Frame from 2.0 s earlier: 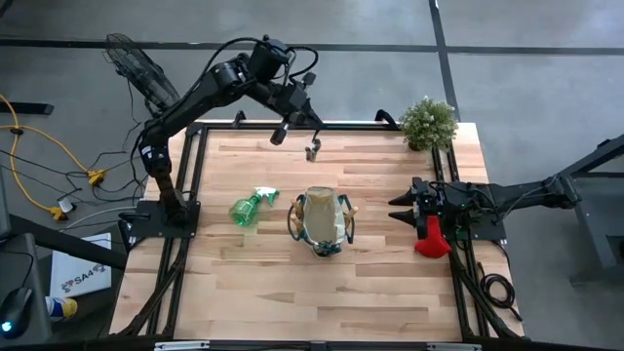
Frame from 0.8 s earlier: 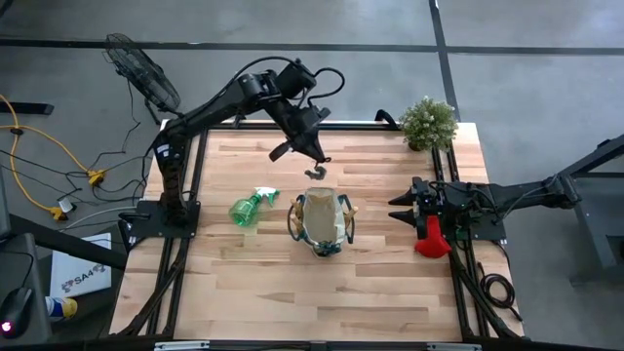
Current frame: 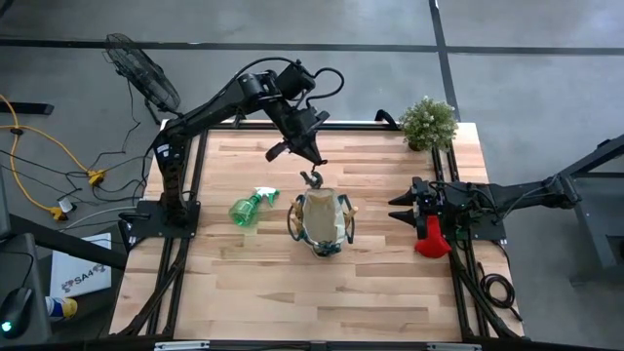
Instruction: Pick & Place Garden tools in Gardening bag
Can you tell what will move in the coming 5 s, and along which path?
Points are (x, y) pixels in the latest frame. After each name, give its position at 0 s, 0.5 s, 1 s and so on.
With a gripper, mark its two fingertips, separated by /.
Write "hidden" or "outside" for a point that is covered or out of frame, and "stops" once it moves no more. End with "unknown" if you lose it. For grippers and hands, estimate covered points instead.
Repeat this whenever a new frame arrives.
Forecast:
robot's left gripper: (321, 164)/(321, 164) (322, 164)/(322, 164) (324, 165)/(324, 165) (327, 167)/(327, 167) (328, 163)/(328, 163) (327, 164)/(327, 164) (327, 169)/(327, 169) (331, 162)/(331, 162) (332, 156)/(332, 156) (331, 151)/(331, 151) (325, 162)/(325, 162)

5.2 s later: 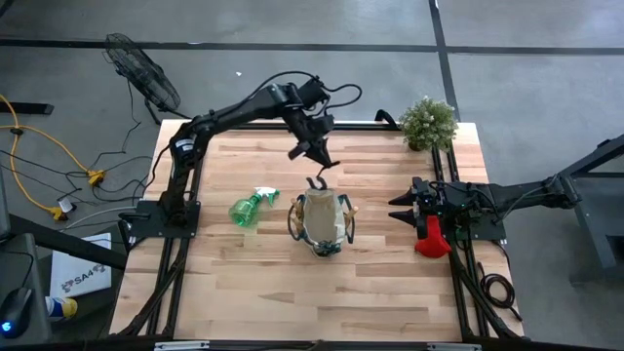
robot's left gripper: (330, 166)/(330, 166) (336, 160)/(336, 160) (335, 161)/(335, 161) (331, 162)/(331, 162) (333, 164)/(333, 164) (334, 165)/(334, 166) (337, 163)/(333, 170) (330, 164)/(328, 168) (323, 167)/(323, 167) (314, 168)/(314, 168) (320, 176)/(320, 176)

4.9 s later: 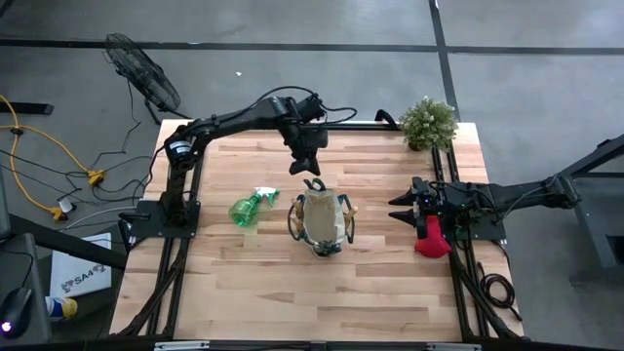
robot's left gripper: (319, 175)/(319, 175) (319, 177)/(319, 177) (315, 178)/(315, 178) (318, 179)/(318, 179) (317, 181)/(317, 181) (320, 184)/(320, 184) (323, 182)/(323, 182) (321, 187)/(321, 187) (329, 218)/(329, 218) (333, 234)/(333, 234) (333, 238)/(333, 238)

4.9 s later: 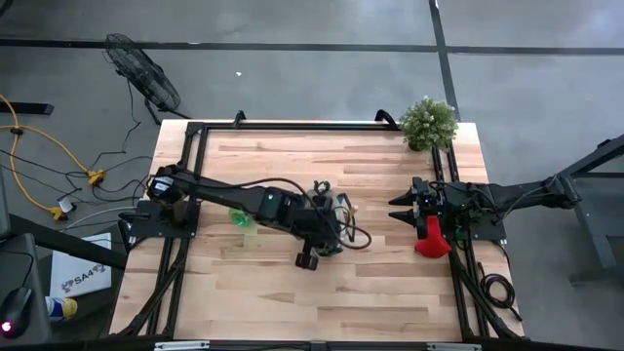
robot's left gripper: (332, 239)/(332, 239) (332, 243)/(332, 243) (334, 237)/(334, 237) (332, 264)/(332, 264) (337, 260)/(337, 260) (336, 253)/(336, 253) (348, 245)/(348, 245) (311, 206)/(311, 206) (312, 195)/(312, 195) (319, 193)/(319, 193) (324, 208)/(324, 208)

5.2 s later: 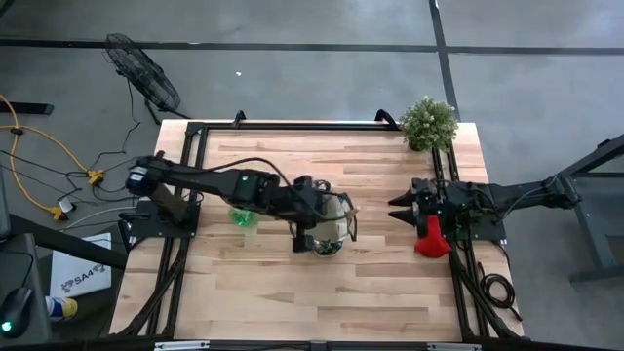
robot's left gripper: (327, 219)/(327, 219) (291, 197)/(291, 197) (256, 180)/(256, 180) (242, 178)/(242, 178) (253, 168)/(253, 169) (253, 175)/(262, 181) (251, 186)/(261, 193) (250, 192)/(260, 201) (247, 197)/(257, 205) (251, 197)/(261, 205) (253, 198)/(262, 205)
robot's right gripper: (387, 214)/(387, 204) (387, 211)/(388, 209) (413, 202)/(425, 202) (416, 219)/(429, 218) (415, 221)/(428, 220) (415, 219)/(428, 217) (414, 216)/(426, 213) (414, 215)/(426, 211) (414, 214)/(426, 210) (390, 203)/(398, 194) (392, 206)/(400, 196)

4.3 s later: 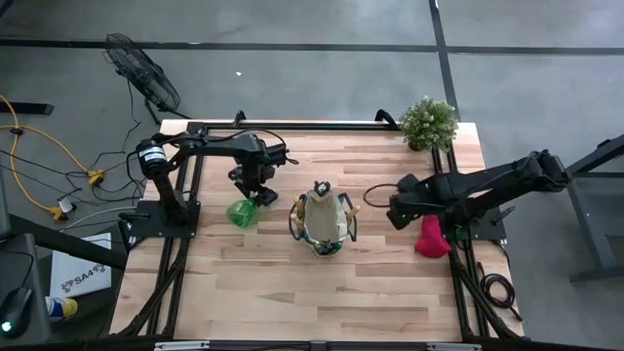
green spray bottle: (249, 208) (248, 208) (248, 208) (247, 211) (244, 209) (246, 204) (248, 195) (249, 190) (247, 180) (263, 175) (292, 182)
robot's left gripper: (249, 198)/(259, 206) (252, 197)/(262, 205) (254, 197)/(260, 203) (250, 204)/(258, 213) (249, 205)/(253, 211) (253, 201)/(257, 206) (259, 185)/(262, 191) (258, 182)/(262, 188) (260, 175)/(264, 181) (275, 158)/(276, 165) (306, 167)/(302, 176)
robot's right gripper: (406, 210)/(416, 203) (388, 202)/(396, 192) (393, 207)/(401, 197) (391, 211)/(398, 201) (394, 228)/(400, 218) (397, 238)/(402, 228) (397, 239)/(402, 229) (395, 235)/(401, 225) (403, 234)/(407, 224) stops

